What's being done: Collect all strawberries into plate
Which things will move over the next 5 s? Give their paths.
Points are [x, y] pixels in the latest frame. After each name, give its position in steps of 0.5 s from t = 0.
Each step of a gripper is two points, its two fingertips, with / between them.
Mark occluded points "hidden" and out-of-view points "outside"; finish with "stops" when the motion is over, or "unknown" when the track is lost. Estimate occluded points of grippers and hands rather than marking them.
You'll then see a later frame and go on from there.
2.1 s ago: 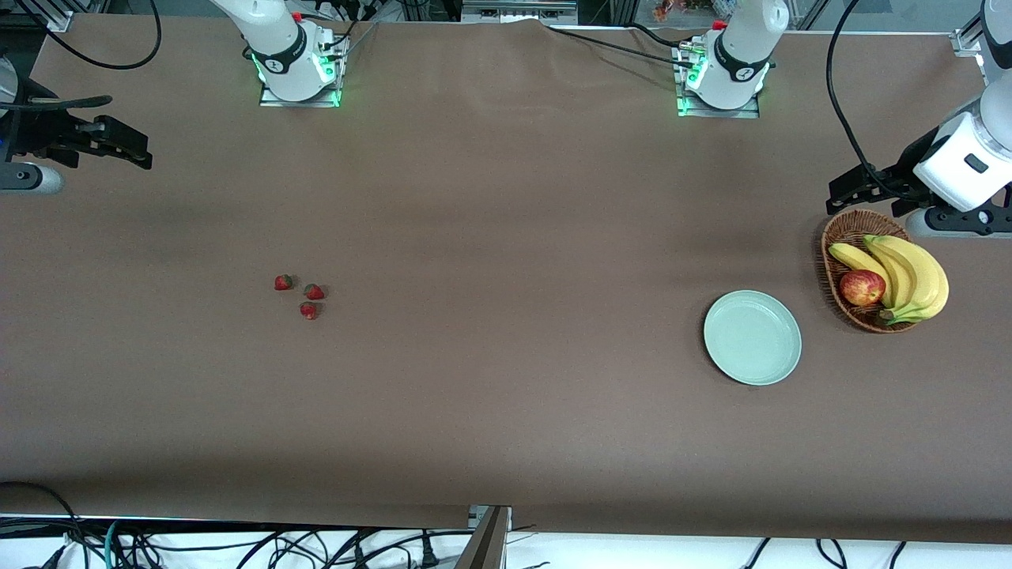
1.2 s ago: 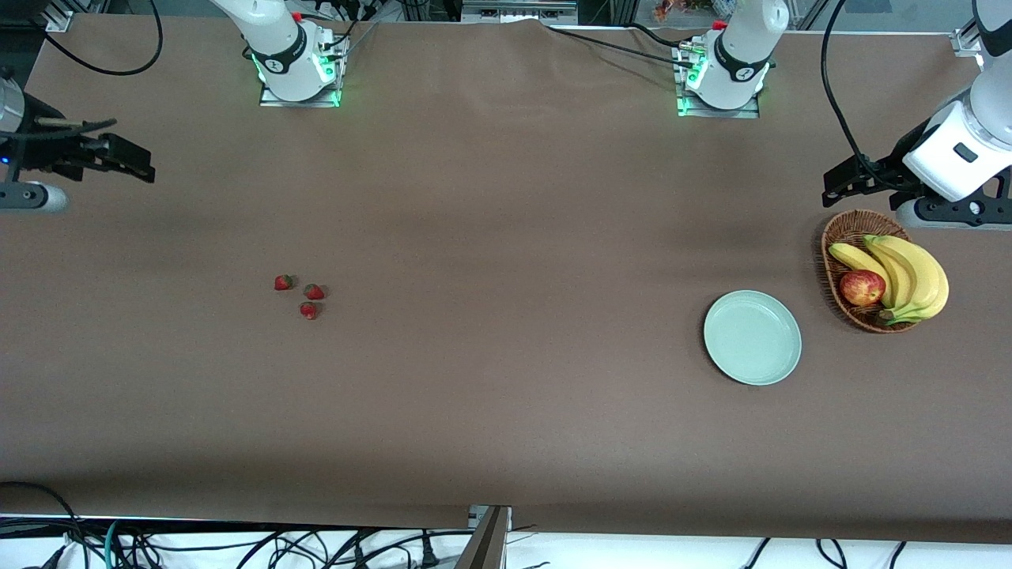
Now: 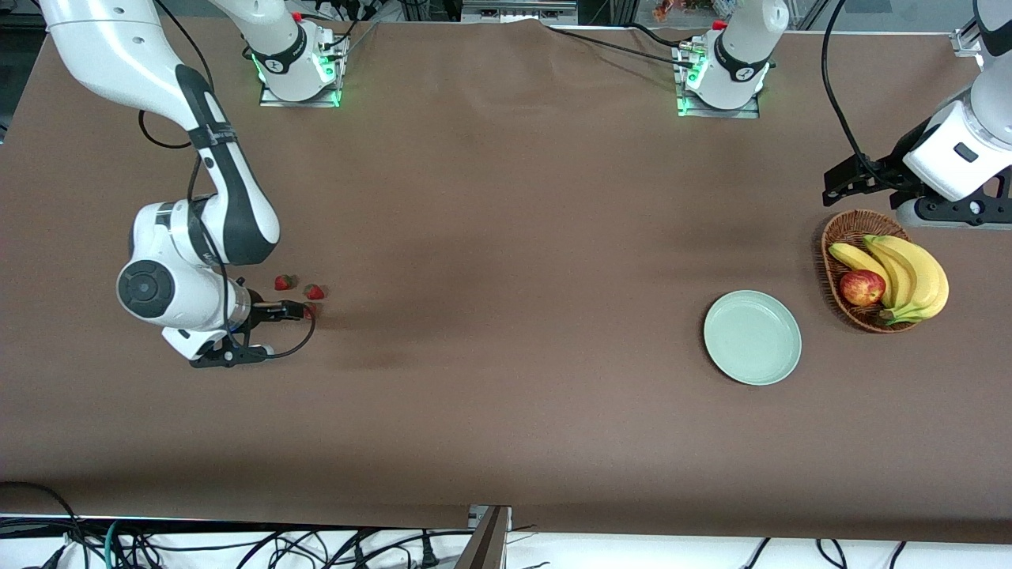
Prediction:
red strawberry: [308, 310] hidden [308, 310] [308, 310] [338, 318] [436, 310] [547, 284] [582, 277] hidden [593, 277] [593, 277]
robot's left gripper: [826, 200]/[888, 202] [826, 199]/[888, 202] [826, 199]/[888, 202] [826, 199]/[888, 201] [826, 199]/[888, 201] [826, 199]/[888, 201] [826, 199]/[888, 201] [826, 199]/[888, 201] [814, 196]/[874, 199] [750, 199]/[804, 207] [648, 263]/[694, 271]
robot's right gripper: [250, 321]/[294, 317] [268, 319]/[310, 317] [283, 311]/[322, 311] [297, 308]/[314, 308] [311, 324]/[325, 323] [426, 306]/[440, 308] [555, 279]/[568, 282] [581, 272]/[595, 274] [549, 294]/[587, 302] [423, 316]/[468, 317] [312, 313]/[358, 307]

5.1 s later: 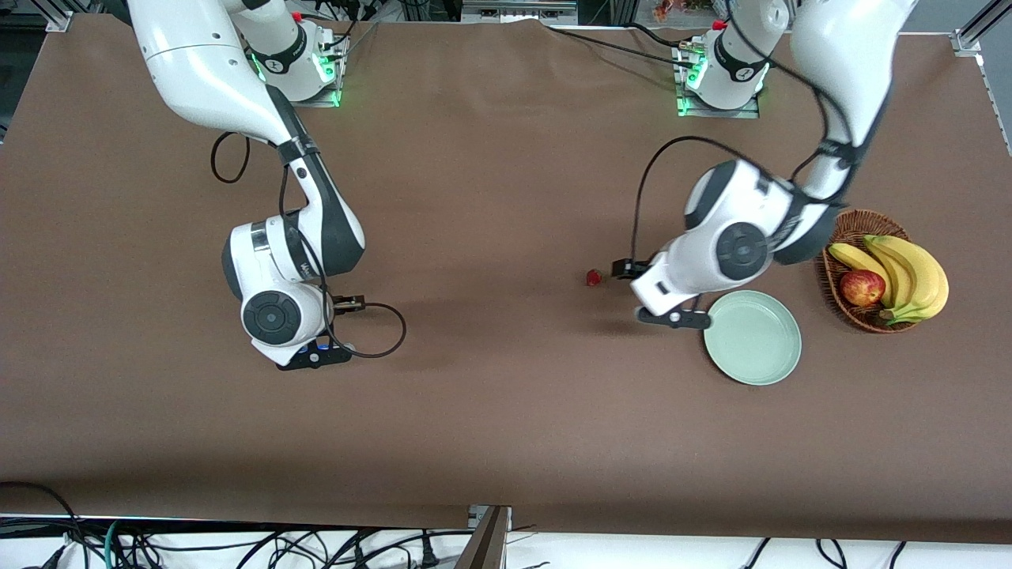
red strawberry: [593, 277] hidden hidden hidden hidden hidden hidden hidden hidden [754, 331] [753, 332]
red strawberry: hidden hidden [315, 292] [323, 293] [383, 295] [443, 297] [505, 295] [564, 284] [591, 278] hidden hidden
robot's left gripper: [621, 274]/[665, 279] [576, 280]/[617, 284] [581, 282]/[617, 283] [580, 279]/[607, 279] [592, 275]/[606, 274] [618, 277]/[633, 276] [689, 300]/[705, 304] [754, 327]/[766, 338] [758, 329]/[771, 344] [738, 311]/[766, 345] [661, 298]/[698, 322]
robot's right gripper: [303, 310]/[348, 304] [282, 306]/[325, 299] [290, 292]/[330, 286] [305, 289]/[325, 286] [326, 296]/[339, 294] [407, 295]/[420, 296] [500, 292]/[513, 296] [571, 276]/[583, 279] [586, 276]/[606, 279] [540, 303]/[579, 311] [400, 301]/[446, 304]

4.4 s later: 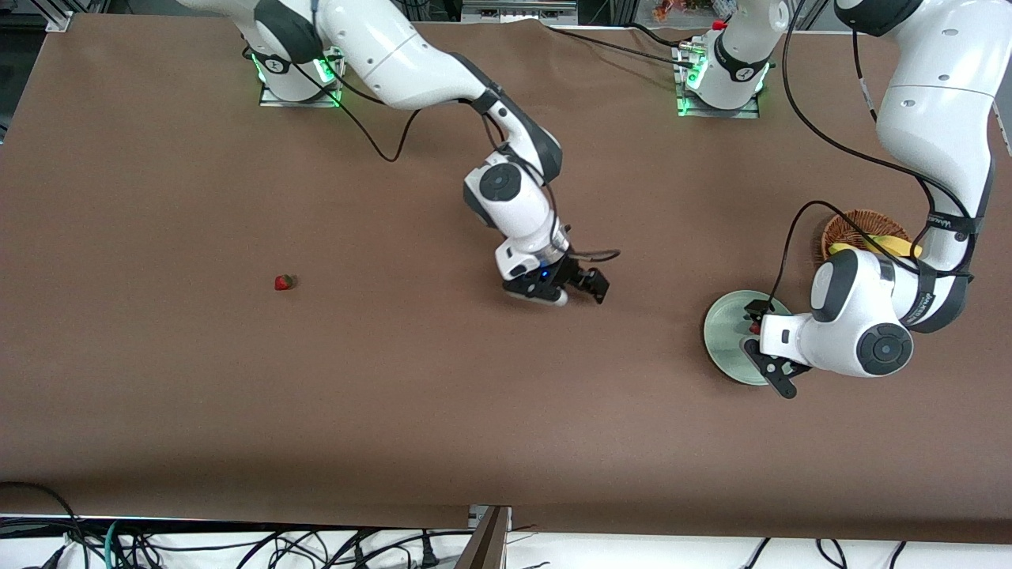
robot's left gripper: [749, 317]/[775, 349] [686, 303]/[720, 330] [593, 289]/[636, 295] [570, 286]/[610, 283] [582, 285]/[596, 283] [615, 287]/[629, 285] [692, 298]/[706, 302] [728, 319]/[739, 328] [724, 312]/[751, 339] [710, 303]/[742, 330] [663, 296]/[702, 314]
robot's right gripper: [564, 292]/[601, 300] [443, 304]/[488, 309] [300, 308]/[346, 306] [259, 305]/[302, 304] [259, 290]/[300, 289] [260, 285]/[300, 284] [275, 284]/[290, 283] [305, 299]/[321, 299] [457, 292]/[472, 296] [565, 287]/[579, 290] [580, 284]/[601, 287]

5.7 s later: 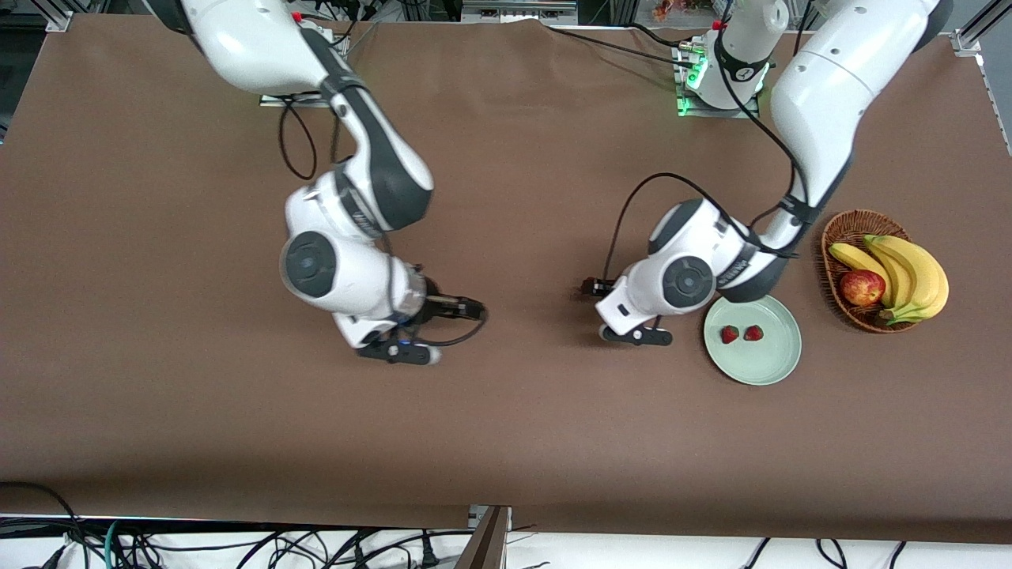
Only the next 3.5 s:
robot's left gripper: [595, 290]/[636, 294] [567, 283]/[608, 283] [578, 286]/[597, 286] [609, 290]/[627, 290] [687, 302]/[705, 309] [728, 305]/[753, 320] [723, 303]/[762, 327] [806, 283]/[869, 307]
robot's right gripper: [432, 311]/[477, 315] [278, 287]/[331, 288] [135, 215]/[200, 216] [100, 160]/[167, 164] [79, 148]/[147, 146] stops

